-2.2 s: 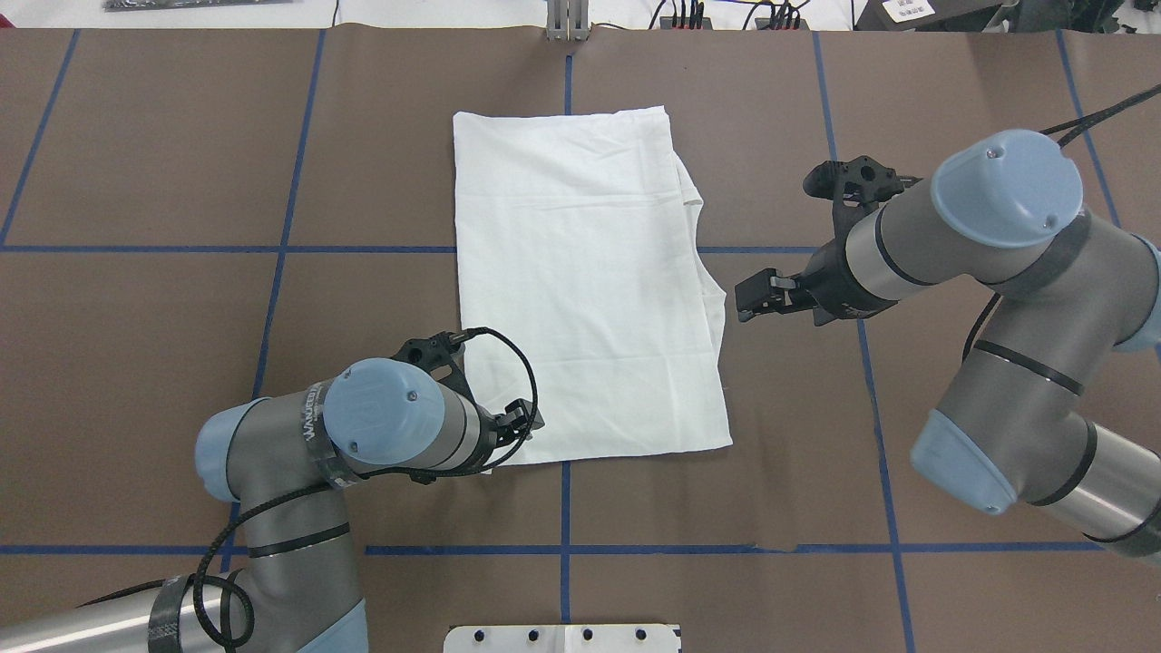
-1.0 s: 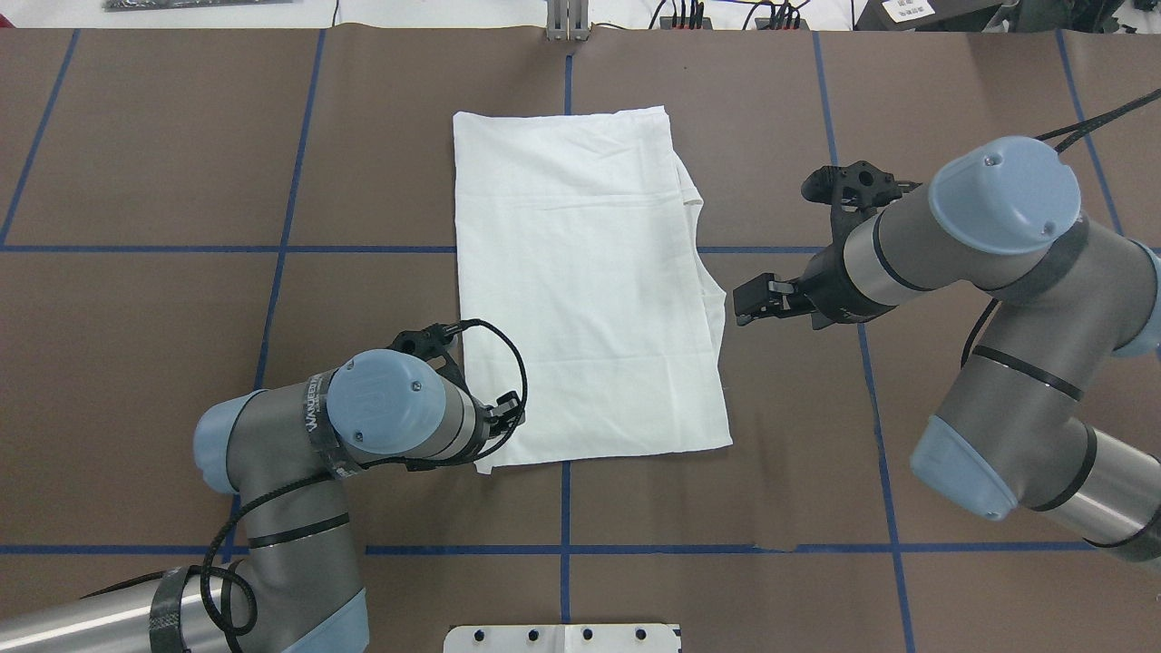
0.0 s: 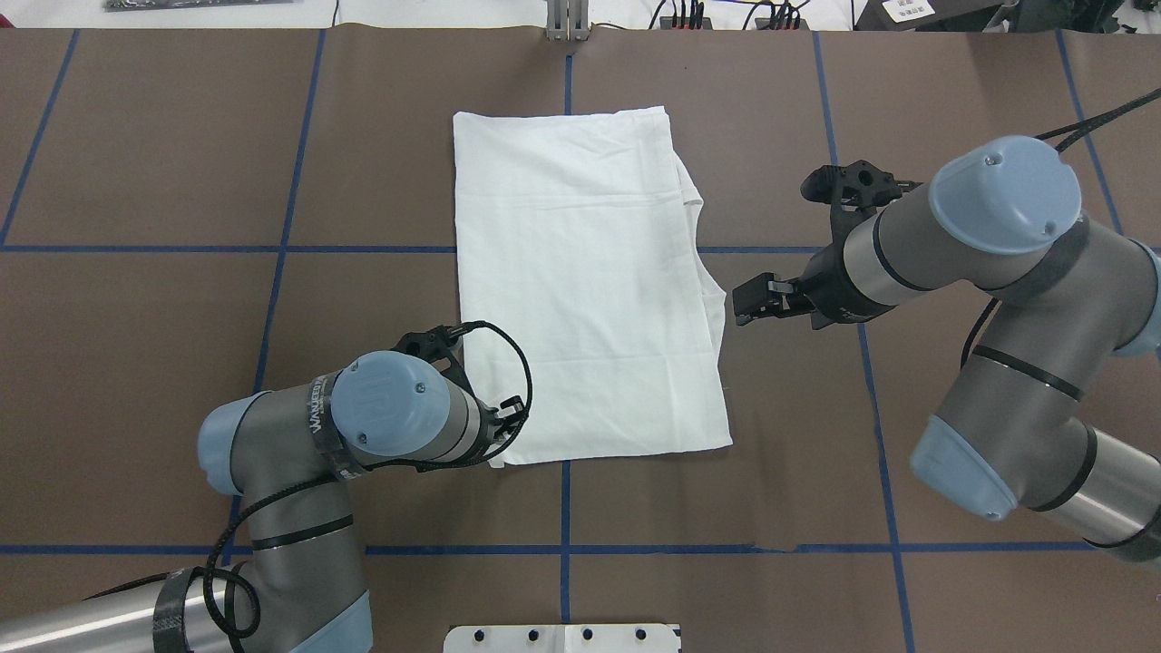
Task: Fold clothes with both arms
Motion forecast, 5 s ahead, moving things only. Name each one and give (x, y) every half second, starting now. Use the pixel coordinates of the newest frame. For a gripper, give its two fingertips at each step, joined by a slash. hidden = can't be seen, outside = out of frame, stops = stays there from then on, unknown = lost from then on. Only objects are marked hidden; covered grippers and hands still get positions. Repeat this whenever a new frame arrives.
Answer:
robot's left gripper: (475, 448)/(504, 433) (494, 426)/(497, 425) (493, 407)/(497, 406) stops
robot's right gripper: (740, 318)/(809, 322) (739, 319)/(809, 325) (697, 366)/(766, 388) (656, 438)/(723, 469) (640, 436)/(699, 475) (645, 433)/(702, 474) (648, 433)/(704, 474) (654, 442)/(685, 464) (646, 433)/(649, 435) (642, 423)/(643, 423) (637, 414)/(662, 433)

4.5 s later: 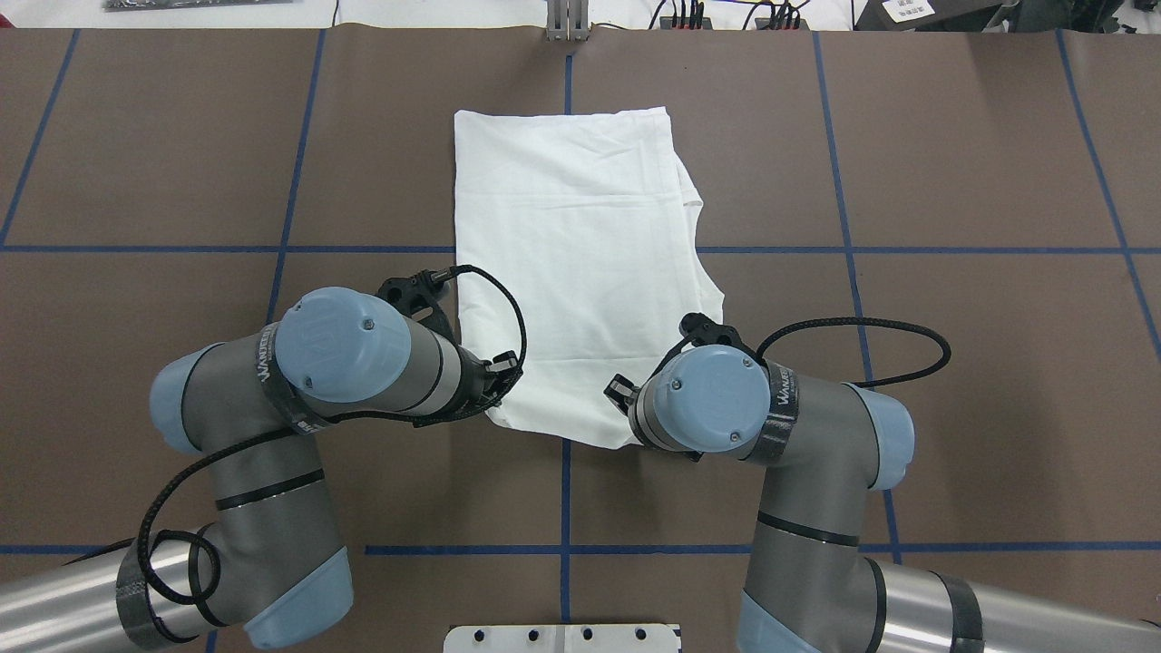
white garment: (582, 278) (583, 279) (584, 280) (584, 281) (583, 280) (582, 279) (582, 314) (582, 379) (578, 398) (577, 381) (577, 362)
robot's left gripper: (491, 399)/(495, 398) (492, 400)/(495, 399) (493, 400)/(496, 399) (494, 401)/(497, 399) (493, 401)/(497, 399) (494, 400)/(498, 399) (501, 419)/(505, 418) (517, 544)/(521, 542) (506, 569)/(511, 567) (480, 444)/(484, 442) (476, 366)/(480, 364)
robot's right gripper: (643, 423)/(643, 423) (636, 413)/(666, 435) (637, 415)/(693, 456) (639, 418)/(694, 458) (649, 426)/(677, 447) (653, 426)/(655, 428) (643, 442)/(645, 444) (631, 535)/(634, 537) (627, 538)/(630, 540) (635, 441)/(637, 443) (644, 371)/(646, 372)

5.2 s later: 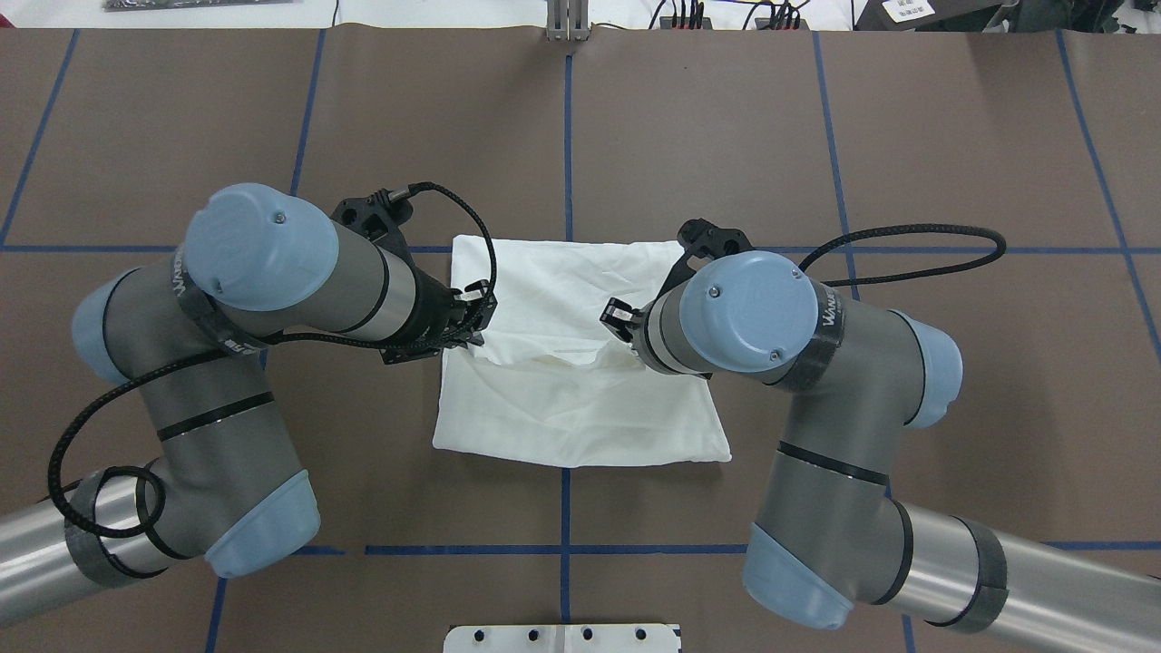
white garment: (577, 355) (578, 345) (573, 337) (572, 326) stops
robot's left gripper: (474, 342)/(478, 341) (475, 304)/(478, 303) (480, 278)/(483, 276) (473, 262)/(476, 260) (473, 256)/(476, 254) (445, 251)/(483, 227) (408, 248)/(466, 215) (377, 230)/(437, 202) (359, 226)/(419, 198) (355, 230)/(415, 202) (284, 201)/(348, 190)
robot's right gripper: (639, 347)/(642, 348) (632, 304)/(635, 306) (620, 279)/(623, 280) (627, 270)/(629, 272) (629, 271)/(633, 274) (615, 244)/(662, 275) (604, 253)/(667, 280) (586, 317)/(652, 319) (572, 281)/(635, 274) (575, 223)/(637, 216) (650, 162)/(716, 154)

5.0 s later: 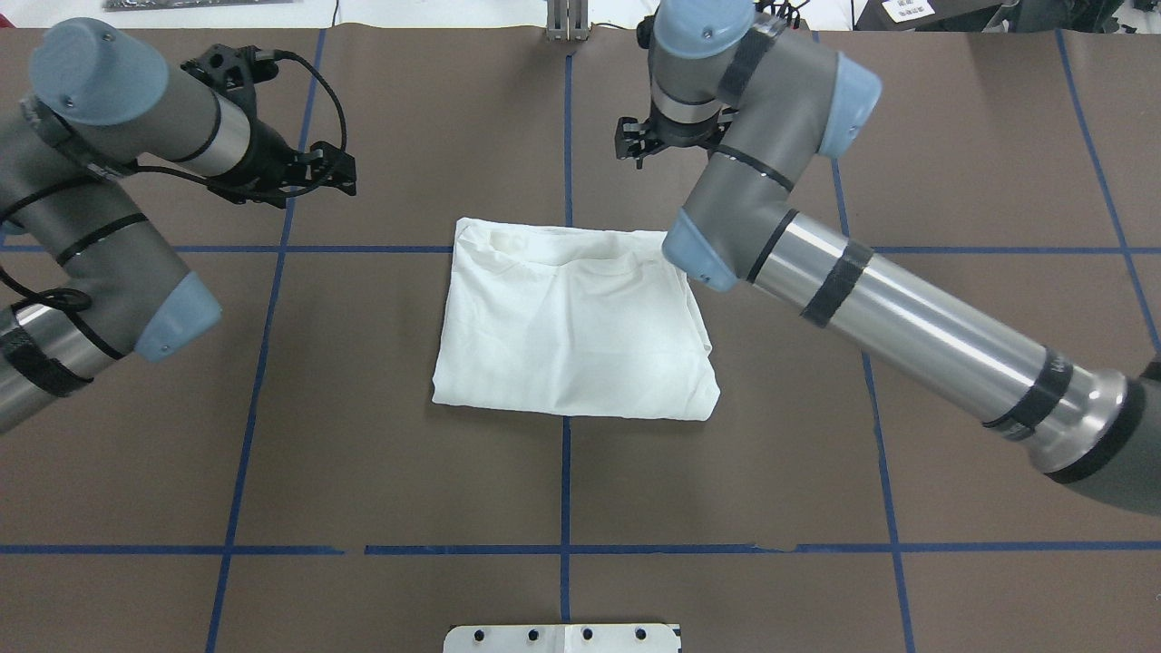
robot's left gripper: (296, 205)/(359, 192) (102, 156)/(172, 163) outside/(62, 143) outside/(6, 172) outside outside outside outside outside outside outside
robot's right gripper: (639, 166)/(704, 159) (822, 139)/(892, 125) (981, 183)/(1051, 170) (1093, 200)/outside outside outside outside outside stops

